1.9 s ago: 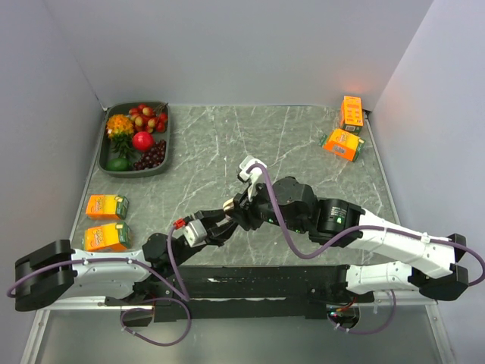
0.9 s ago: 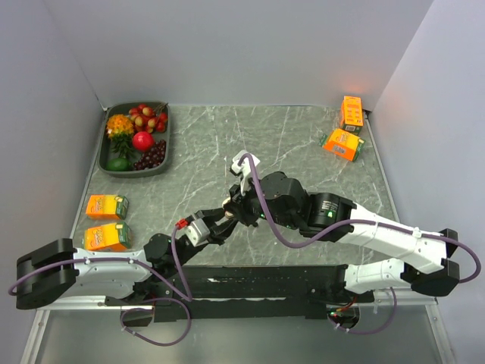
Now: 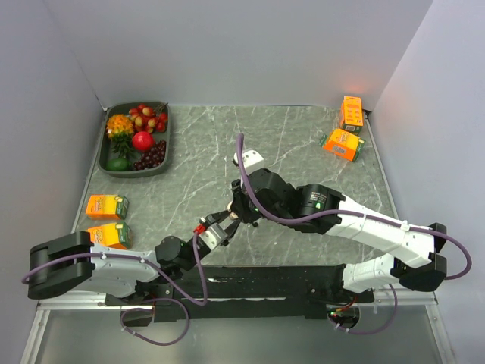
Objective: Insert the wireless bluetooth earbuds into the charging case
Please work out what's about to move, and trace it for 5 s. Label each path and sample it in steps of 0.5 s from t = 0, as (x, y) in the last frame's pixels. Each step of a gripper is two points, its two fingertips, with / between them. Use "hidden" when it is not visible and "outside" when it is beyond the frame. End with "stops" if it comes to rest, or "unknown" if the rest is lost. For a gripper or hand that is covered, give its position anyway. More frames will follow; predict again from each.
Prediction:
beige earbud: hidden hidden hidden hidden (241, 206) (239, 204) (237, 206) (233, 210) stops
robot's right gripper: (233, 207)/(235, 206) (232, 207)/(234, 205) (235, 203)/(238, 202) (234, 204)/(240, 202) (233, 204)/(244, 200) (245, 193)/(245, 193) (235, 196)/(235, 196) (225, 201)/(225, 201) stops

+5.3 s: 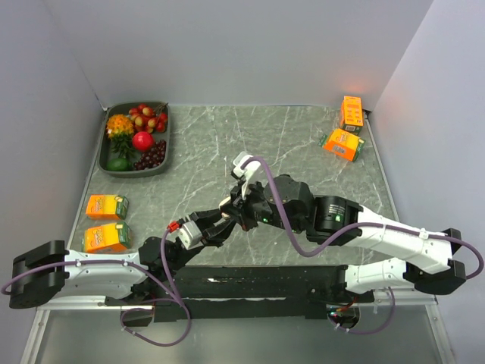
robot's right gripper: (221, 207)/(221, 207) (221, 209)/(221, 209) (227, 201)/(227, 201) (225, 201)/(225, 201) (224, 202)/(224, 202) (223, 205)/(223, 205) (227, 212)/(229, 209) (238, 202)/(243, 198) (233, 197)/(235, 195) (236, 186)/(242, 180) (215, 195)/(221, 189)

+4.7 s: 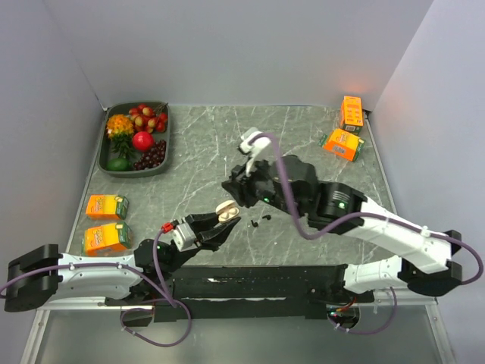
beige charging case: (227, 211) (227, 213) (226, 214) (226, 202) (218, 155) (231, 155) hidden hidden hidden (229, 158) (229, 158)
robot's left gripper: (235, 210)/(240, 217) (236, 210)/(241, 217) (235, 209)/(240, 215) (233, 200)/(238, 206) (223, 158)/(227, 159) (235, 166)/(239, 164) (228, 164)/(232, 162) (221, 169)/(232, 164) (218, 171)/(242, 169) (203, 221)/(226, 218) (198, 228)/(224, 227)
robot's right gripper: (223, 183)/(229, 177) (215, 198)/(221, 192) (221, 208)/(226, 202) (243, 197)/(250, 192) (255, 197)/(261, 193) (264, 196)/(270, 192) (266, 196)/(273, 193) (264, 197)/(271, 193) (263, 201)/(271, 197) (258, 206)/(269, 201) (257, 207)/(268, 202)

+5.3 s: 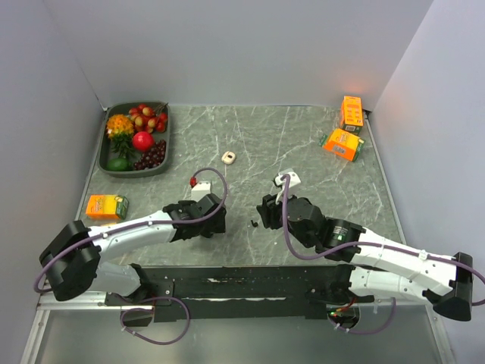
robot's left gripper: (194, 225)/(219, 225) (197, 231)/(222, 234) (200, 232)/(221, 235) (203, 232)/(224, 236) (206, 233)/(221, 236) (209, 227)/(232, 229) (204, 231)/(225, 236) (209, 227)/(227, 234) (210, 227)/(228, 234) (213, 229)/(227, 234) (216, 209)/(229, 213)
robot's right gripper: (258, 206)/(268, 201) (258, 206)/(268, 201) (258, 205)/(269, 200) (258, 205)/(269, 200) (259, 205)/(269, 200) (259, 204)/(269, 200) (260, 204)/(270, 199) (260, 204)/(270, 200) (259, 204)/(270, 200) (261, 204)/(272, 199) (271, 189)/(282, 185)

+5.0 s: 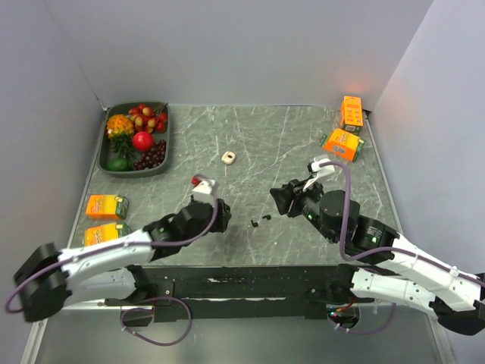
black charging case: hidden hidden (236, 219) (235, 211) stops
robot's left gripper: (215, 212)/(229, 215) (224, 209)/(236, 219) (233, 215)/(243, 228) (232, 204)/(244, 217) stops
robot's right gripper: (271, 189)/(282, 185) (262, 191)/(273, 186) (246, 207)/(261, 196) (236, 215)/(250, 204) (236, 211)/(244, 205) (236, 208)/(240, 205) (238, 204)/(245, 199) (237, 205)/(249, 196) (233, 207)/(243, 199) (235, 206)/(242, 201) (237, 204)/(245, 199)

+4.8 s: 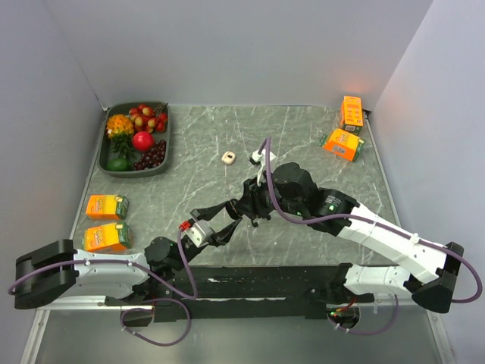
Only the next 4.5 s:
robot's right gripper: (236, 205)/(243, 200) (236, 205)/(249, 196) (231, 206)/(243, 197) (233, 207)/(237, 204) (233, 207)/(237, 205) (235, 211)/(238, 207) (235, 214)/(238, 211) (235, 214)/(238, 211) (234, 210)/(242, 203) (233, 211)/(242, 203)

